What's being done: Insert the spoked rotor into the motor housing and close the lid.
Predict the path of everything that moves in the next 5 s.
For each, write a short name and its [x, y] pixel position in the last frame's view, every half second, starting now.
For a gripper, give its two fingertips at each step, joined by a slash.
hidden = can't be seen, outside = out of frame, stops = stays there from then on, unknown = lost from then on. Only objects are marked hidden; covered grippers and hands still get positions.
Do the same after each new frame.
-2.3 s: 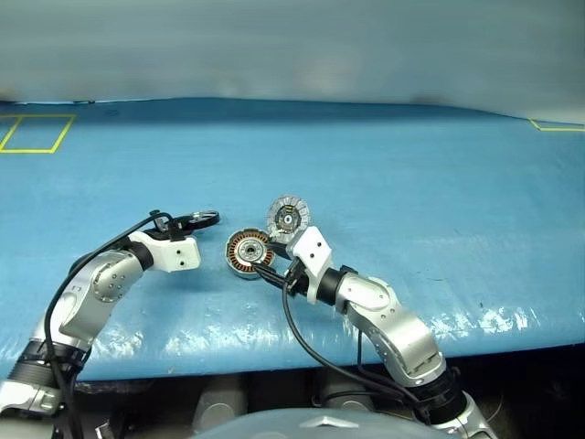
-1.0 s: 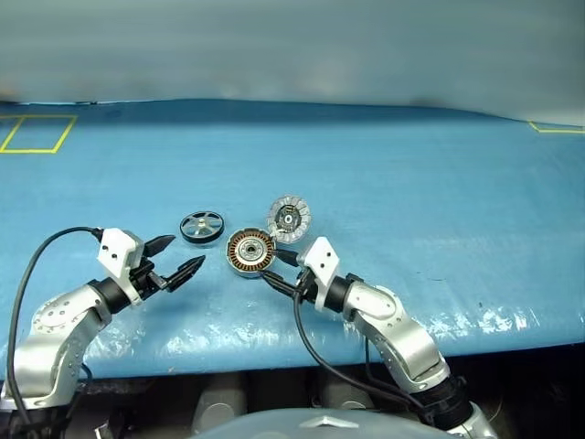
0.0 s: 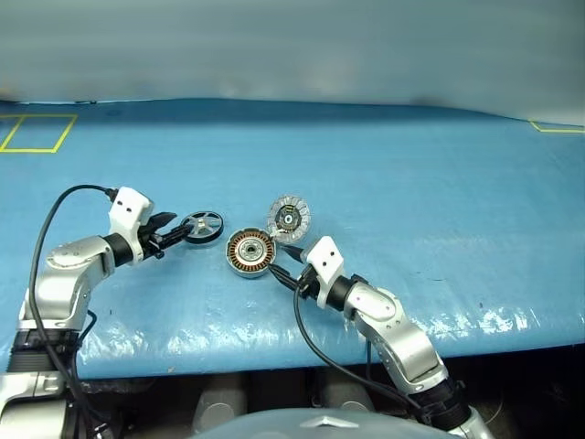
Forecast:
spoked rotor: [202, 227] [201, 228] [201, 228] [201, 225] [195, 224] [188, 224] [186, 221] [188, 216] stops
left gripper: [177, 215]/[195, 225] [190, 218]/[206, 229] [195, 226]/[206, 234] [197, 227]/[204, 232] [191, 227]/[197, 232] [181, 227]/[196, 235] [177, 223]/[198, 233] [178, 219]/[198, 231] [180, 219]/[201, 230] [179, 214]/[201, 225] [179, 209]/[200, 219]

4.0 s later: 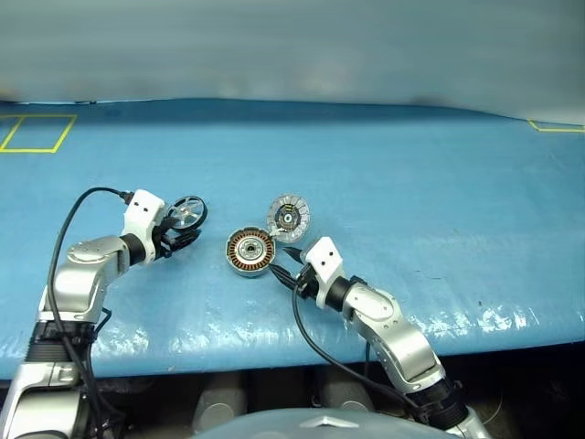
left gripper: [180, 219]/[201, 230] [179, 214]/[201, 225] [179, 209]/[200, 219] [178, 206]/[200, 216] [177, 213]/[199, 223] [175, 215]/[198, 225] [177, 212]/[198, 222] [179, 213]/[197, 224] [181, 213]/[195, 226] stops

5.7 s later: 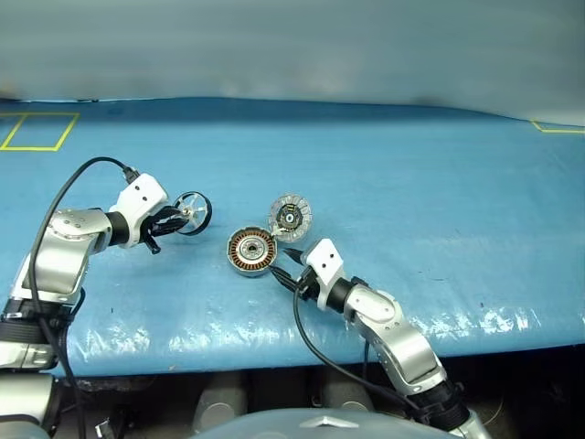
spoked rotor: [192, 213] [232, 223] [258, 229] [256, 239] [251, 241] [249, 243] [250, 244] [252, 246] stops
left gripper: [182, 211]/[189, 220] [223, 218]/[228, 230] [250, 221]/[252, 235] [249, 232]/[247, 245] [244, 234]/[241, 246] [242, 236]/[239, 249] [245, 236]/[241, 249] [246, 238]/[242, 250] [248, 236]/[244, 254] [255, 233]/[249, 262] [266, 220]/[263, 259]
right gripper: [270, 266]/[282, 250] [274, 274]/[288, 257] [277, 273]/[292, 258] [277, 273]/[291, 259] [276, 273]/[291, 258] [276, 272]/[291, 257] stops

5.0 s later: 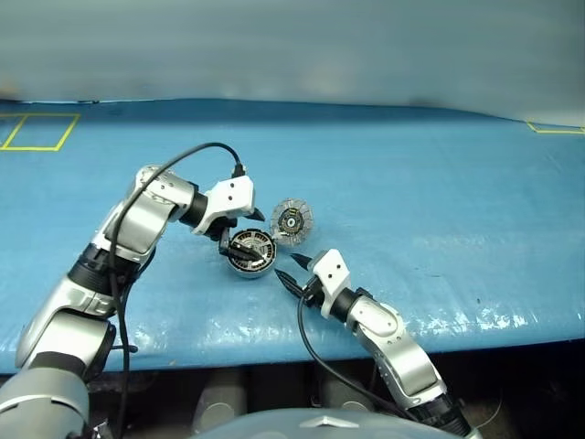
round silver motor lid: [292, 221] [290, 221] [288, 221] [273, 231] [248, 247] [244, 250] stops
left gripper: [266, 220]/[263, 259] [247, 240]/[248, 263] [229, 260]/[233, 266] [227, 267]/[231, 270] [226, 267]/[230, 270] [226, 266]/[229, 268] [226, 265]/[229, 268] [221, 269]/[225, 271] [216, 272]/[219, 273] stops
right gripper: [274, 269]/[290, 253] [295, 255]/[304, 240] [315, 241]/[318, 226] [286, 235]/[292, 221] [250, 231]/[257, 227] [242, 233]/[248, 229] [225, 252]/[247, 224] [223, 256]/[246, 225] [226, 256]/[245, 229] stops

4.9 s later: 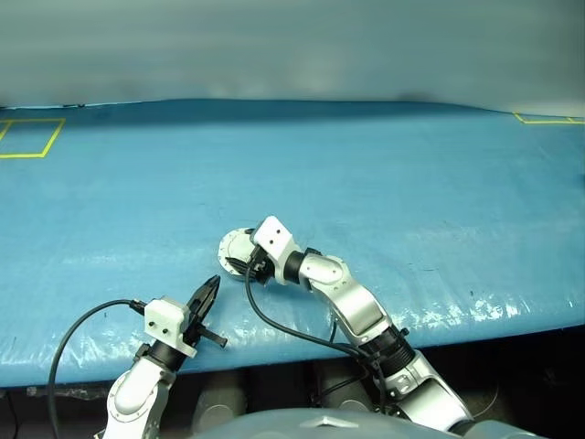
left gripper: [217, 274]/[220, 277] [217, 274]/[220, 276] [218, 273]/[221, 275] [215, 271]/[219, 273] [206, 260]/[211, 262] [210, 244]/[214, 246] [219, 239]/[222, 242] [224, 239]/[227, 242] [228, 234]/[231, 238] [233, 236]/[236, 240] [235, 238]/[237, 242]
right gripper: [226, 258]/[245, 230] [225, 259]/[244, 231] [225, 259]/[244, 232] [227, 260]/[245, 232] [227, 259]/[245, 232] [227, 260]/[245, 233] [227, 260]/[245, 233] [229, 259]/[248, 233] [228, 260]/[247, 234] [235, 264]/[257, 235] [249, 267]/[269, 245]

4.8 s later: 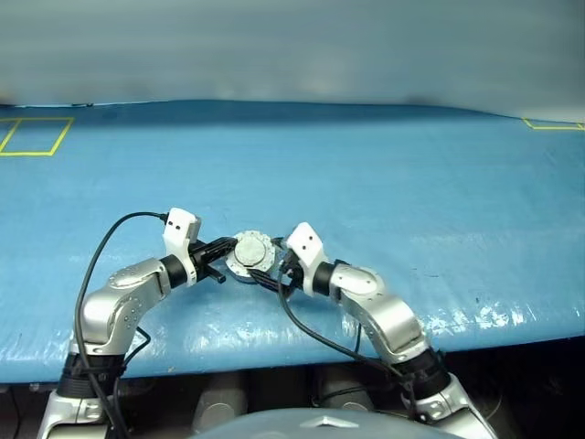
round silver motor lid: [250, 253] [249, 254] [247, 256] [245, 256] [242, 256] [244, 242] [244, 216] [226, 221] [210, 225] [171, 208] [176, 201]
motor housing with copper coils: [250, 259] [249, 260] [247, 260] [245, 261] [242, 261] [244, 247] [244, 220] [226, 226] [211, 230] [172, 213] [177, 207]
left gripper: [235, 238]/[238, 241] [234, 238]/[237, 242] [233, 239]/[236, 242] [231, 239]/[234, 242] [220, 231]/[230, 234] [211, 231]/[223, 223] [217, 250]/[213, 226] [222, 241]/[214, 214] [209, 235]/[204, 210] [171, 217]/[167, 194] [167, 233]/[176, 217]
right gripper: [248, 270]/[271, 241] [252, 263]/[268, 252] [255, 256]/[265, 263] [253, 260]/[261, 272] [252, 266]/[260, 277] [255, 252]/[262, 263] [257, 225]/[264, 237] [241, 230]/[248, 243] [237, 242]/[249, 249] [250, 258]/[278, 241] [255, 259]/[284, 242]

